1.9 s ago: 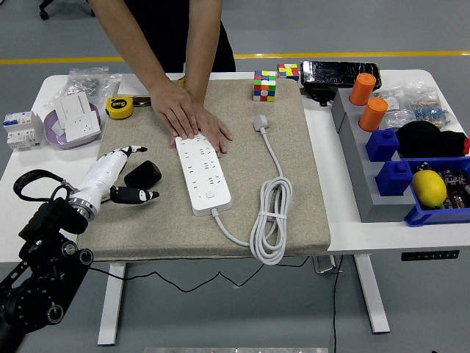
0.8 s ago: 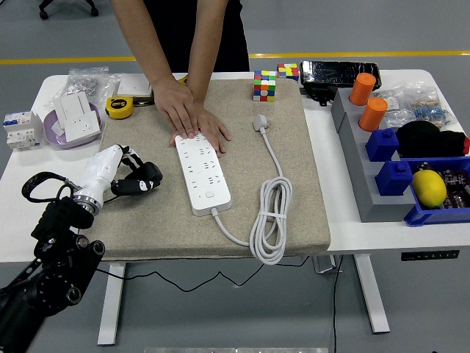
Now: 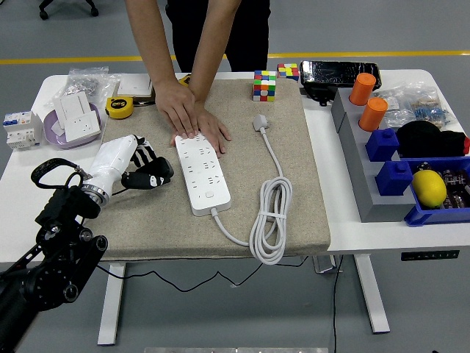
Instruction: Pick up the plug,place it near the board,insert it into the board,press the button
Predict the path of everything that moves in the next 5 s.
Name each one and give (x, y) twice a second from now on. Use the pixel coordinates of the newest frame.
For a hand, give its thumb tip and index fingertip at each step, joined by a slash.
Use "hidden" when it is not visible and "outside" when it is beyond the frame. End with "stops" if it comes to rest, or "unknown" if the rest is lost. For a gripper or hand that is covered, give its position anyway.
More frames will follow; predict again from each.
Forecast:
black power adapter plug: (155, 171) (178, 165) (177, 165) (176, 166) stops
left robot hand: (168, 180)/(156, 162) (190, 176)/(183, 154) (188, 176)/(182, 154) (186, 177)/(181, 155) (183, 178)/(178, 156) (183, 180)/(177, 157) (183, 181)/(179, 158) (184, 180)/(181, 157) (186, 179)/(181, 156) (188, 176)/(194, 139) (192, 179)/(198, 137)

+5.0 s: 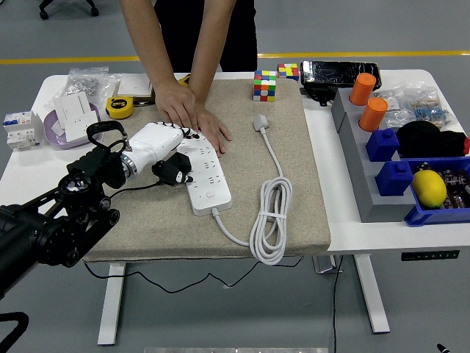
left robot hand: (192, 179)/(198, 137) (204, 174)/(202, 129) (192, 121)/(176, 98) (173, 163)/(155, 139) (184, 174)/(168, 152) (194, 180)/(177, 157) (200, 179)/(184, 155) (206, 179)/(190, 155) (213, 181)/(197, 156) (220, 184)/(204, 157) (232, 183)/(218, 153)

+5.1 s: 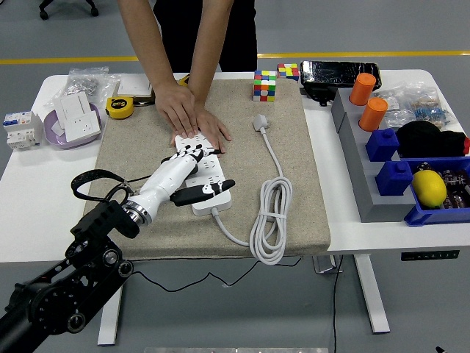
left robot hand: (234, 182)/(221, 152) (241, 188)/(228, 154) (213, 190)/(214, 158) (201, 202)/(211, 187) (203, 206)/(211, 191) (201, 207)/(211, 191) (202, 209)/(211, 193) (205, 207)/(215, 190) (220, 187)/(229, 165) (235, 172)/(234, 130) (223, 189)/(213, 131)

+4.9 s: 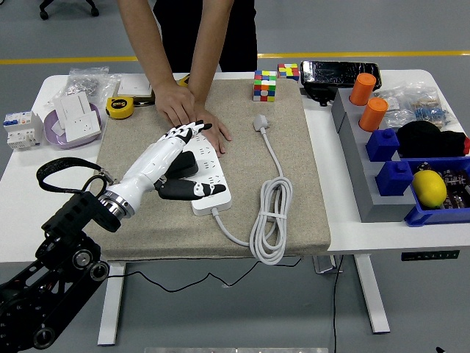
left robot hand: (225, 188)/(211, 126) (217, 197)/(219, 151) (204, 207)/(214, 195) (205, 208)/(216, 188) (203, 209)/(215, 188) (202, 210)/(212, 194) (201, 210)/(212, 195) (200, 210)/(211, 195) (200, 210)/(211, 196) (198, 205)/(208, 193) (207, 144)/(215, 134)

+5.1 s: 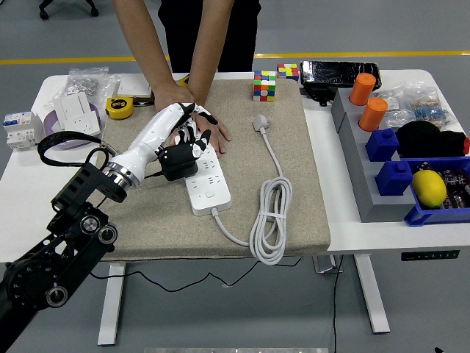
black power adapter plug: (179, 165) (179, 165) (179, 165) (179, 165) (179, 165) (178, 164) (178, 165) (178, 164) (178, 164) (178, 160) (173, 153)
left robot hand: (209, 132)/(217, 123) (211, 162)/(205, 122) (203, 173)/(197, 129) (198, 181)/(194, 140) (197, 178)/(191, 148) (196, 171)/(188, 151) (194, 174)/(185, 152) (191, 175)/(182, 153) (191, 175)/(181, 153) (189, 172)/(180, 150) (183, 162)/(174, 141)

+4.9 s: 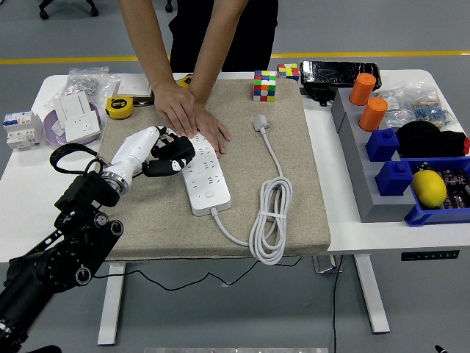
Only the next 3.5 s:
black power adapter plug: (176, 151) (159, 160) (150, 169) (147, 173) stops
left robot hand: (187, 160)/(178, 139) (170, 168)/(160, 147) (162, 175)/(151, 155) (161, 179)/(150, 159) (162, 171)/(146, 135) (140, 112)/(135, 102) (70, 110)/(96, 106) (51, 114)/(84, 112)
human hand on the left: (192, 113)/(195, 133) (190, 95)/(193, 114) outside outside outside outside outside outside
human hand on the right: (171, 145)/(219, 156) (172, 145)/(219, 156) (171, 145)/(219, 155) (174, 116)/(220, 139) outside outside outside outside

